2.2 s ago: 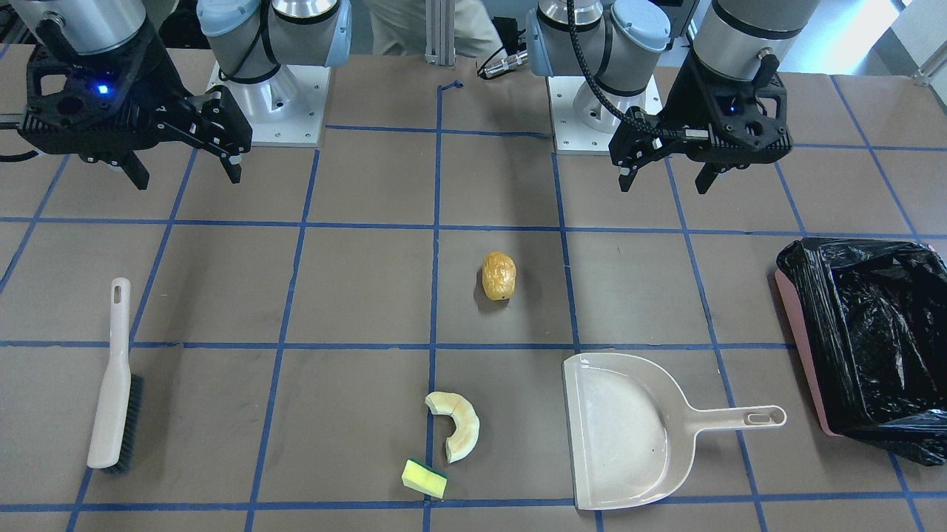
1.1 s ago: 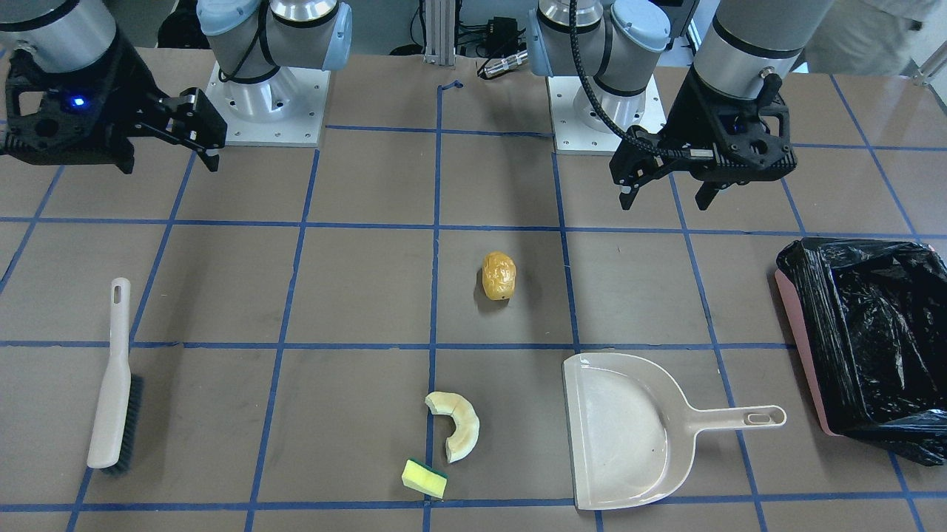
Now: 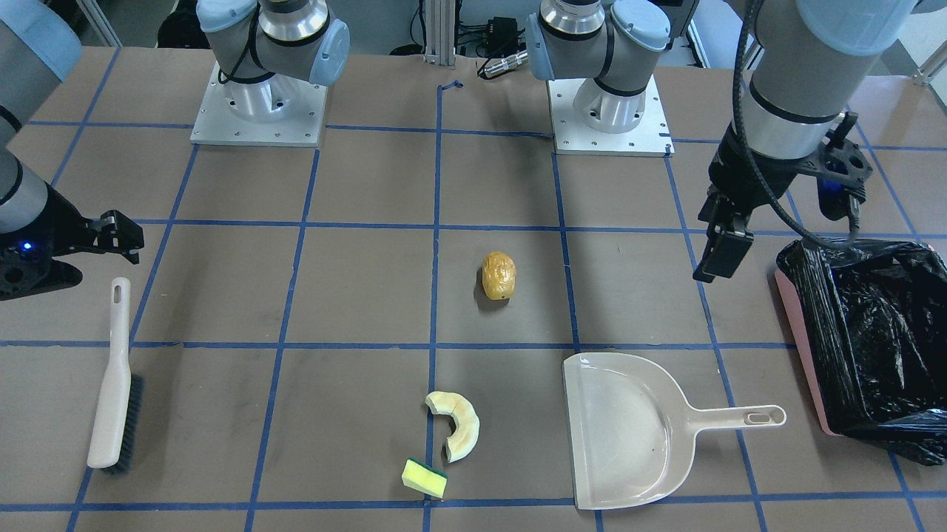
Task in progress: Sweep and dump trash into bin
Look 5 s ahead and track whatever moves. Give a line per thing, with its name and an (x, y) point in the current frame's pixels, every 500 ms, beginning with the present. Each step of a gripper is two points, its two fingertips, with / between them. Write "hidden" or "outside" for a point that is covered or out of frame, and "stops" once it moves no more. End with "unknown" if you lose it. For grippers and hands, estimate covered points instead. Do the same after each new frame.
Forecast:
white hand brush: (114, 387) (114, 387) (114, 387) (114, 387) (122, 385) (120, 389) (169, 412) (257, 432) (317, 436) (335, 433) (353, 430)
beige dustpan: (648, 429) (648, 429) (648, 429) (648, 429) (648, 429) (648, 429) (648, 429) (642, 426) (629, 424) (612, 423) (595, 422)
robot's left gripper: (704, 224)/(699, 278) (737, 302)/(748, 362) (759, 366)/(777, 431) (738, 391)/(757, 453) (727, 394)/(744, 453) (723, 387)/(738, 445) (724, 388)/(737, 437) (720, 407)/(724, 428) (729, 413)/(733, 435) (694, 413)/(696, 434) (674, 410)/(676, 432)
robot's right gripper: (135, 259)/(64, 272) (151, 285)/(87, 301) (148, 301)/(86, 312) (147, 303)/(104, 311) (141, 304)/(115, 309) (131, 304)/(112, 307) (162, 314)/(141, 318) (266, 334)/(245, 336) (341, 333)/(322, 334) (373, 331)/(356, 330) (376, 339)/(358, 338)

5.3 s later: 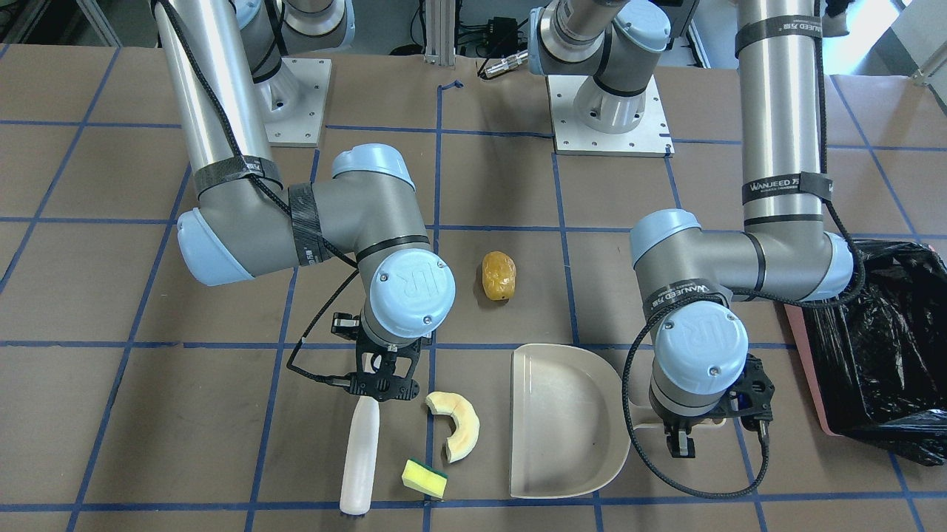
white hand brush: (364, 429) (371, 419) (418, 415) (471, 411) (490, 406) (448, 401) (406, 395) (394, 341) (396, 285) (446, 278) (472, 282)
beige dustpan: (584, 421) (583, 425) (585, 427) (587, 429) (588, 430) (584, 428) (581, 427) (599, 380) (615, 324) (602, 274) (597, 277)
pale curved melon slice: (457, 424) (457, 424) (482, 424) (510, 423) (532, 423) (543, 423) (553, 424) (575, 378) (593, 324) (581, 277) (577, 282)
yellow-green sponge: (425, 479) (425, 479) (460, 480) (500, 481) (534, 474) (559, 453) (583, 432) (607, 383) (624, 329) (611, 279) (605, 282)
robot's left gripper: (670, 409)/(673, 431) (670, 413)/(672, 434) (670, 415)/(673, 436) (671, 416)/(674, 438) (671, 417)/(675, 438) (671, 417)/(675, 439) (667, 415)/(670, 437) (674, 387)/(676, 408) (700, 321)/(702, 340) (680, 267)/(681, 284) (669, 261)/(672, 277)
robot's right gripper: (385, 339)/(368, 337) (391, 334)/(375, 332) (422, 328)/(406, 326) (471, 324)/(455, 324) (527, 329)/(511, 328) (530, 333)/(513, 332) (421, 306)/(403, 305) (378, 225)/(361, 222) (415, 204)/(399, 201) (466, 207)/(451, 204) (485, 211)/(471, 208)

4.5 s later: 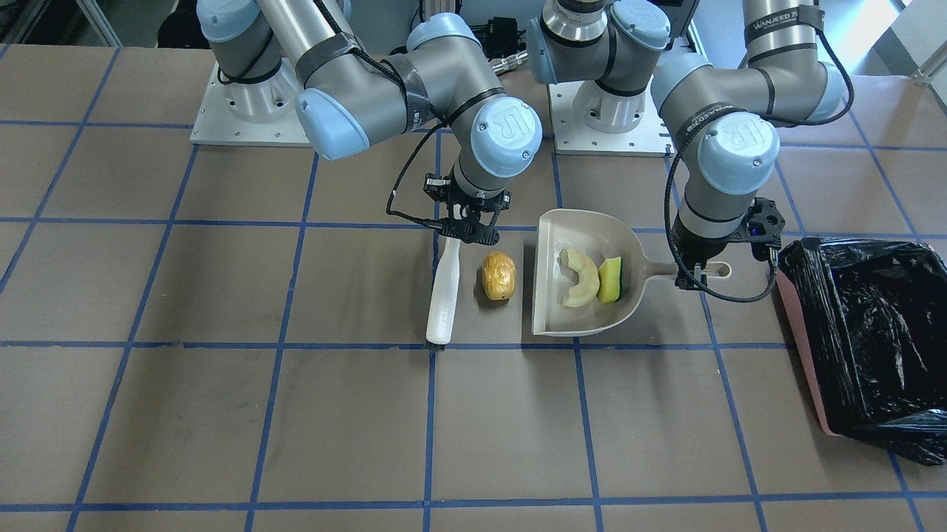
white hand brush: (445, 278) (471, 282) (497, 286) (514, 295) (522, 310) (507, 330) (418, 366) (320, 388) (216, 397) (111, 406) (91, 405)
beige dustpan: (602, 273) (597, 277) (592, 280) (588, 283) (587, 284) (584, 286) (576, 287) (627, 295) (725, 308) (823, 321) (875, 321)
yellow-brown potato: (499, 275) (513, 273) (528, 270) (537, 270) (541, 273) (541, 274) (533, 272) (584, 275) (681, 284) (779, 292) (840, 293)
pale curved melon slice: (582, 276) (577, 282) (572, 287) (570, 290) (571, 292) (569, 293) (562, 295) (614, 303) (713, 316) (811, 329) hidden
yellow-green sponge: (611, 279) (605, 282) (599, 285) (598, 288) (600, 292) (601, 295) (595, 297) (648, 304) (747, 315) (846, 326) hidden
robot's left gripper: (681, 268)/(682, 285) (670, 261)/(673, 277) (661, 266)/(663, 282) (659, 269)/(662, 285) (659, 270)/(662, 286) (659, 270)/(661, 286) (652, 275)/(655, 292) (674, 279)/(679, 298) (772, 297)/(783, 317) (887, 294)/(902, 313) outside
robot's right gripper: (465, 207)/(450, 204) (484, 210)/(470, 207) (511, 219)/(498, 216) (544, 235)/(530, 233) (559, 241)/(544, 239) (529, 252)/(513, 250) (446, 272)/(430, 270) (323, 307)/(303, 305) (181, 342)/(159, 341) (127, 323)/(107, 322) (138, 313)/(120, 312)

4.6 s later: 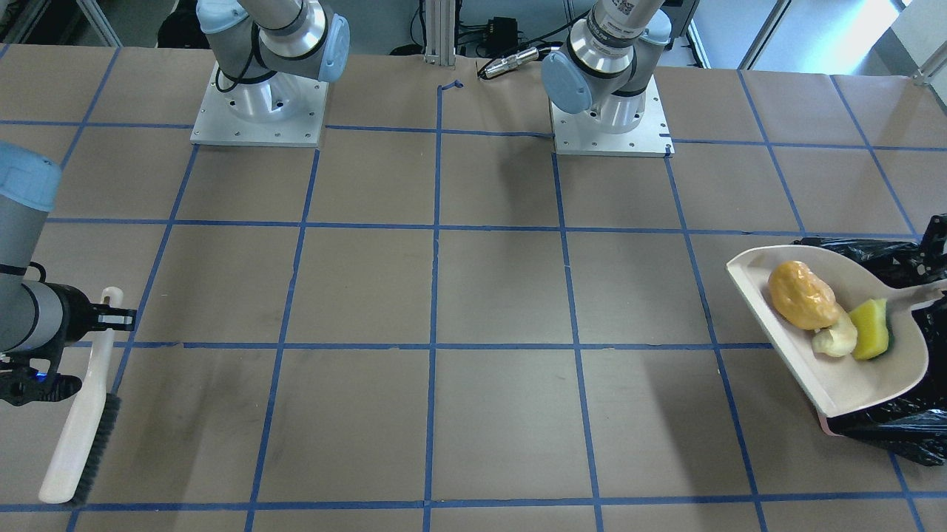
white hand brush: (86, 408) (93, 404) (100, 401) (104, 399) (104, 400) (105, 400) (106, 403) (107, 406) stops
beige dustpan: (846, 324) (884, 321) (922, 318) (942, 324) (943, 340) (944, 355) (942, 357) (927, 361) (877, 371) (825, 381) (734, 387)
yellow-brown potato: (802, 294) (852, 293) (903, 292) (911, 291) (873, 289) (835, 288) (838, 303) (842, 313) (842, 313) (842, 313) hidden
pale curved melon slice: (834, 332) hidden hidden hidden hidden (891, 321) hidden hidden hidden hidden hidden
yellow-green sponge: (870, 328) hidden hidden hidden hidden (925, 309) hidden hidden hidden hidden hidden
robot's left gripper: (912, 293)/(928, 312) outside outside outside outside outside outside outside outside outside (822, 388)/(829, 410)
robot's right gripper: (127, 318)/(107, 317) (139, 314)/(121, 313) (140, 315)/(122, 314) (141, 315)/(123, 314) (141, 315)/(122, 314) (141, 316)/(123, 315) (142, 317)/(124, 316) (142, 321)/(124, 320) (141, 325)/(120, 325) (144, 337)/(91, 337) (132, 339)/(65, 339)

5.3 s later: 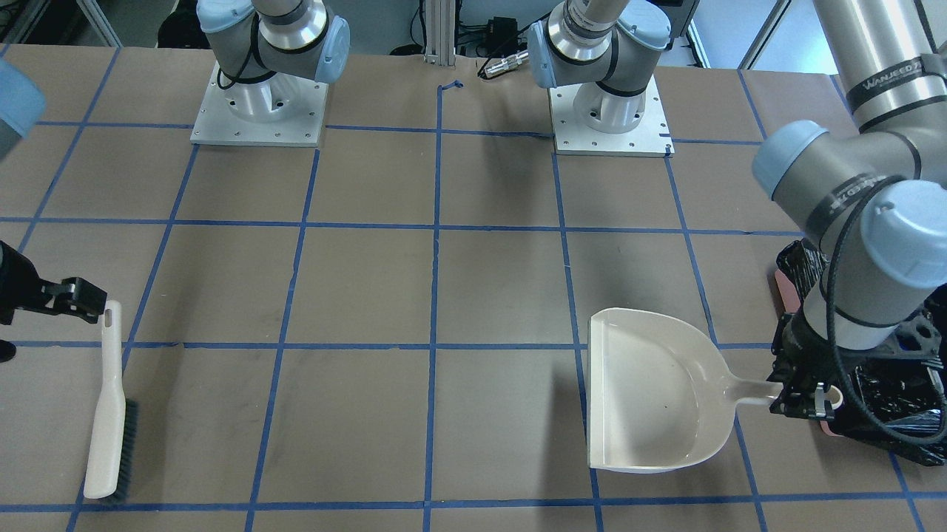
beige dustpan: (676, 390) (658, 408) (640, 426) (625, 440) (620, 436) stops
robot's left gripper: (773, 389)/(778, 411) (738, 412)/(744, 433) (712, 425)/(717, 446) (709, 427)/(714, 448) (703, 421)/(708, 442) (699, 418)/(703, 439) (703, 419)/(707, 440) (704, 417)/(709, 438) (700, 409)/(705, 432) (684, 396)/(689, 436) (730, 369)/(706, 411)
robot's right gripper: (93, 317)/(14, 317) (44, 210)/outside (128, 162)/(26, 163) (215, 181)/(119, 179) (235, 203)/(144, 202) (240, 201)/(150, 200) (245, 198)/(158, 197) stops

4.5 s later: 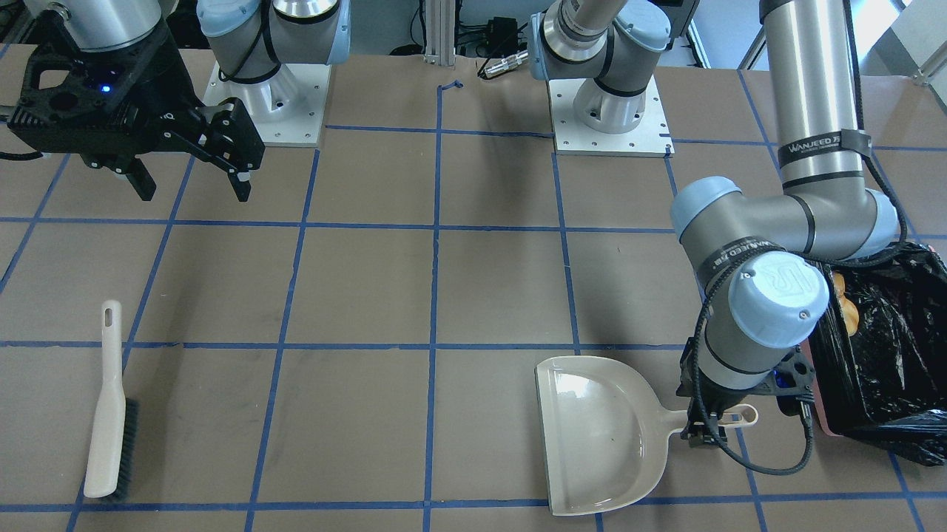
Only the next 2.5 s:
robot's left gripper: (685, 397)/(691, 436) (727, 372)/(704, 414) (726, 309)/(685, 354) (663, 271)/(609, 300) (667, 207)/(597, 210) (714, 152)/(639, 147)

